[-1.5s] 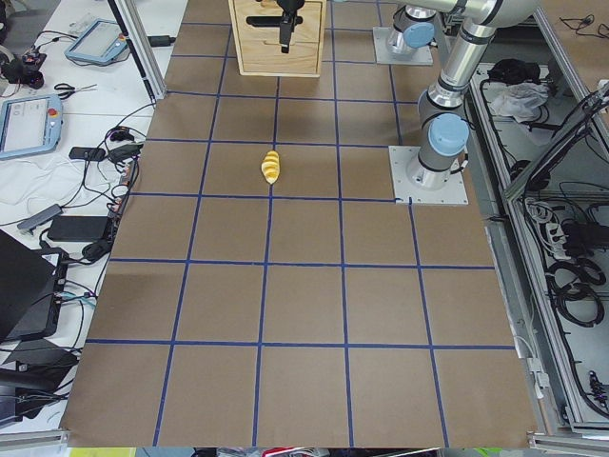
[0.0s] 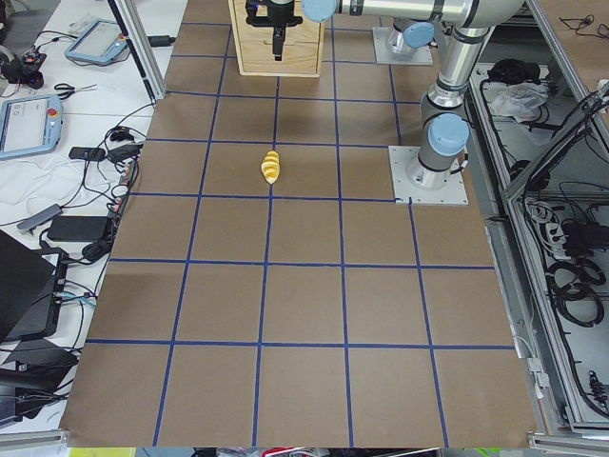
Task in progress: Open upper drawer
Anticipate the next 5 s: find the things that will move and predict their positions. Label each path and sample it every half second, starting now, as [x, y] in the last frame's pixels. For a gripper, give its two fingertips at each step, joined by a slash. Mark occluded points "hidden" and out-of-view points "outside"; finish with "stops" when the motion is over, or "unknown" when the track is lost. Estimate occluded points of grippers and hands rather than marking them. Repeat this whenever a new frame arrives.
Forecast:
wooden drawer with black handle: [277, 5] [277, 5] [277, 5] [277, 5] [277, 6] [277, 7] [277, 8] [276, 14] [276, 20] [276, 25] [276, 26]
robot gripper: [278, 61]/[278, 58] [272, 53]/[272, 50] [271, 47]/[271, 45] [271, 44]/[271, 42] [271, 46]/[271, 44] [270, 48]/[270, 46] [269, 51]/[269, 48] [266, 58]/[266, 55] [265, 64]/[265, 61] [268, 69]/[268, 66] [274, 69]/[274, 66]

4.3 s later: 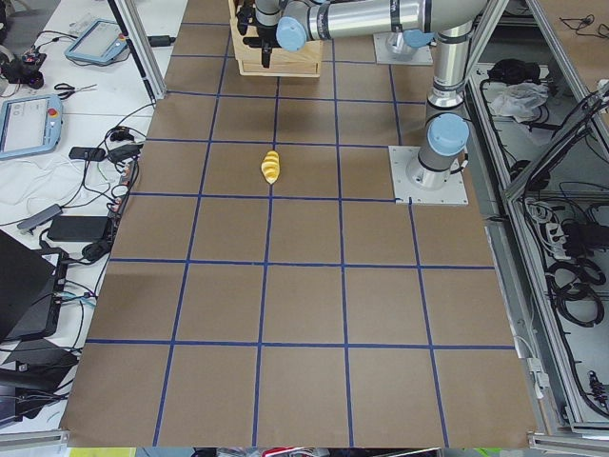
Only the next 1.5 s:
robot gripper: [265, 69]/[265, 66] [272, 69]/[272, 66] [278, 69]/[278, 66] [283, 69]/[283, 66]

